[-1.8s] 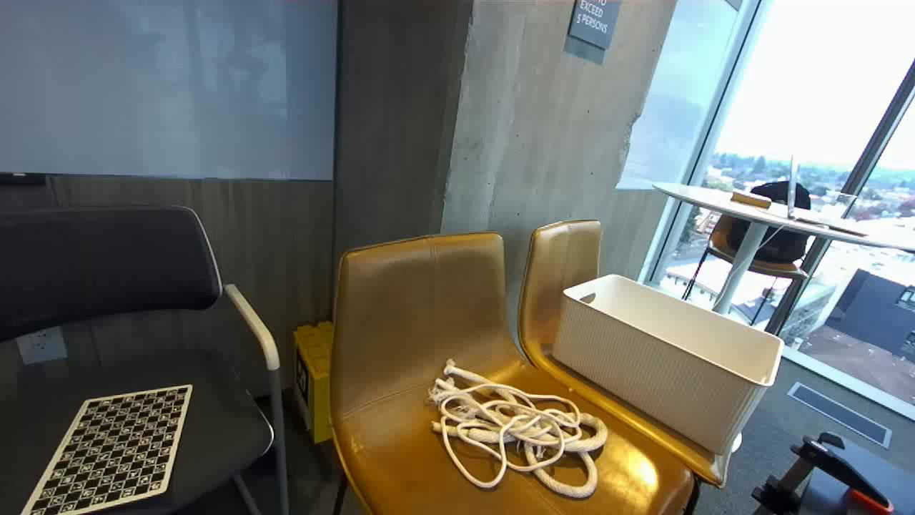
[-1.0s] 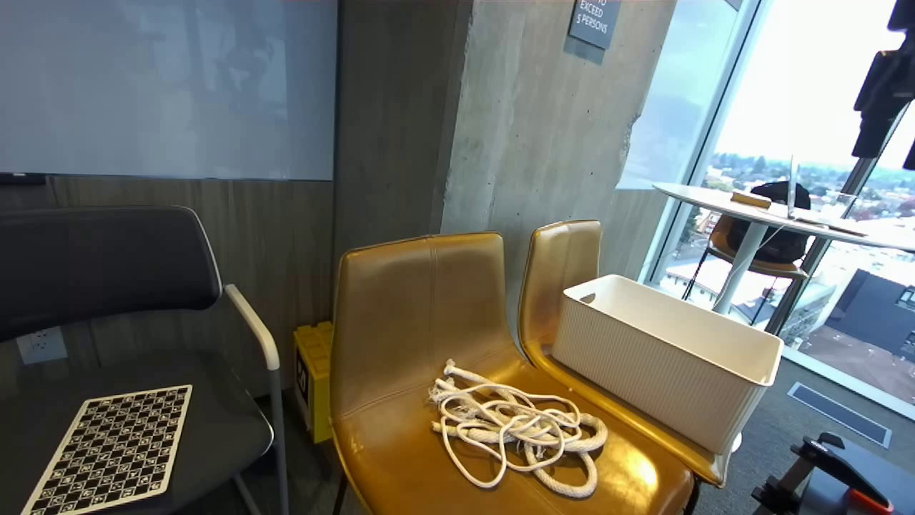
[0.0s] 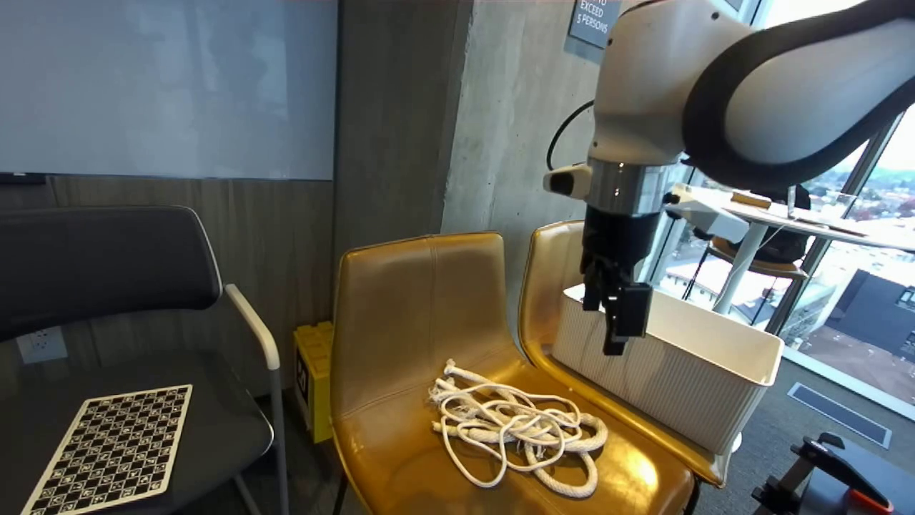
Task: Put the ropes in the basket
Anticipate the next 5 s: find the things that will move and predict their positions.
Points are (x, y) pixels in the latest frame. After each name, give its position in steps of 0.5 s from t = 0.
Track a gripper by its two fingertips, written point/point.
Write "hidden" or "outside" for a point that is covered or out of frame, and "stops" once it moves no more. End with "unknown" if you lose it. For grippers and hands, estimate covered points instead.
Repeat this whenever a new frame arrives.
thick white rope: (526, 431) (526, 431) (526, 431) (527, 432) (529, 428) (528, 422) (527, 403) (529, 343) (564, 245) (651, 129) (725, 103)
thin white rope: (505, 429) (505, 429) (505, 429) (507, 431) (510, 428) (511, 421) (515, 397) (530, 323) (562, 234) (615, 189) (654, 202)
gripper: (591, 309)/(612, 350) (536, 341)/(548, 381) (519, 364)/(526, 402) (522, 399)/(528, 437) (526, 418)/(531, 449) (530, 421)/(531, 431) (531, 396)/(531, 396) (536, 313)/(536, 313) (573, 188)/(573, 188) (660, 65)/(660, 65) (753, 3)/(753, 3)

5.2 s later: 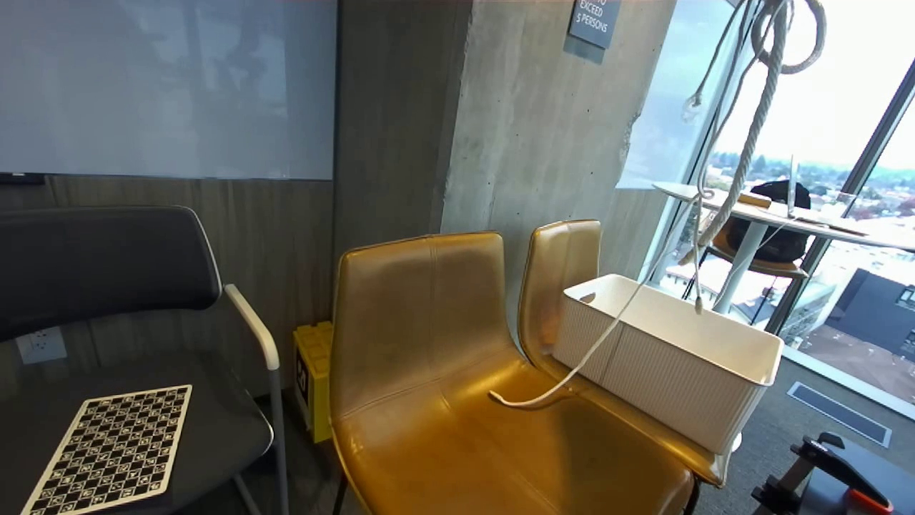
thick white rope: (755, 93) (723, 146) (709, 190) (706, 209) (703, 237) (701, 255) hidden hidden hidden hidden hidden
thin white rope: (669, 207) (659, 232) (654, 265) (649, 280) (644, 295) (633, 323) (612, 376) (603, 398) stops
gripper: (763, 16)/(763, 16) (730, 101)/(730, 101) (721, 145)/(721, 145) (716, 158)/(716, 158) (710, 190)/(710, 190) (699, 229)/(698, 229) (692, 236)/(693, 242) (685, 208)/(707, 218) (665, 233)/(705, 253) (638, 298)/(687, 328) (595, 319)/(639, 349)

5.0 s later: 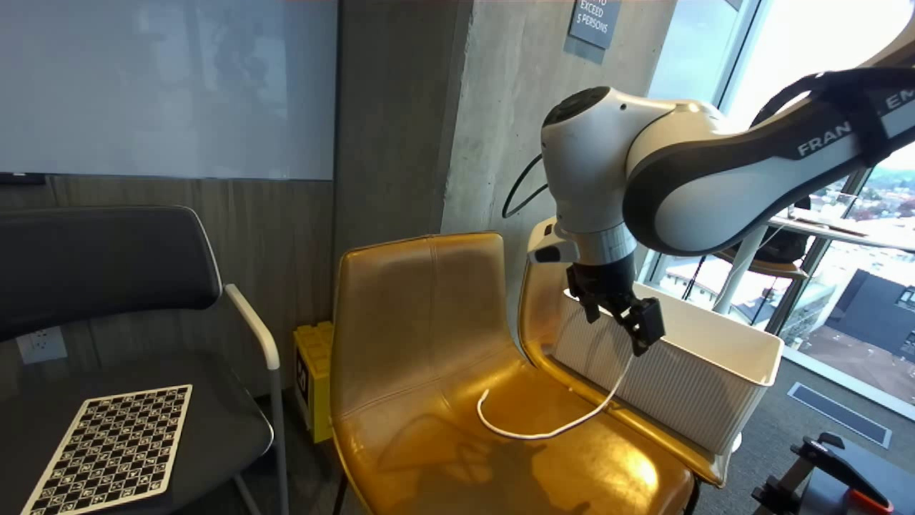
thin white rope: (603, 398) (603, 398) (603, 398) (603, 398) (603, 398) (601, 399) (605, 383) (613, 357) (646, 311) (680, 289) (679, 303)
gripper: (595, 319)/(639, 349) (573, 361)/(612, 391) (566, 396)/(602, 428) (559, 403)/(592, 434) (566, 415)/(591, 439) (581, 426)/(585, 430) (585, 413)/(585, 413) (605, 333)/(605, 333) (657, 230)/(657, 230) (725, 186)/(725, 186) (723, 224)/(724, 225)

